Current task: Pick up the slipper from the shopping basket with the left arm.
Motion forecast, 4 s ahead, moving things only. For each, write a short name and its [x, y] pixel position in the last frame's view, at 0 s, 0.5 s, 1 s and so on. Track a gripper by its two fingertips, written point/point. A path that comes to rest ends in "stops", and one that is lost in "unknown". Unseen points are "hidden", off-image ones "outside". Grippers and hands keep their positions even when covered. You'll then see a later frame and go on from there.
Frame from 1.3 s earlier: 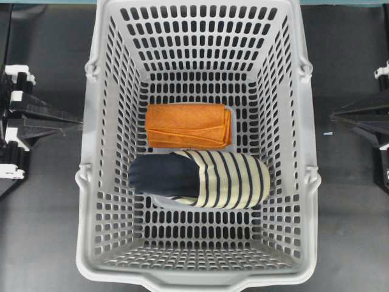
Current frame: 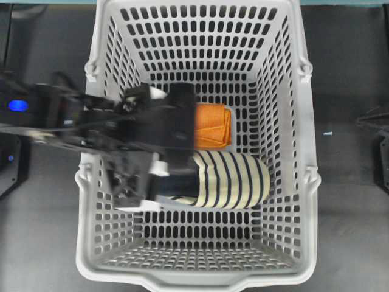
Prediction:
striped navy and cream slipper: [199, 179] [199, 179] [199, 180] [200, 177] [202, 167] [205, 157] [202, 152] [195, 155] [188, 164]
left gripper: [152, 111]/[145, 195] [190, 130]/[186, 204] [198, 142]/[196, 208] [197, 143]/[196, 203] [201, 136]/[200, 194] [205, 129]/[203, 186] [205, 125]/[205, 181] [201, 129]/[201, 184] [194, 136]/[195, 192]

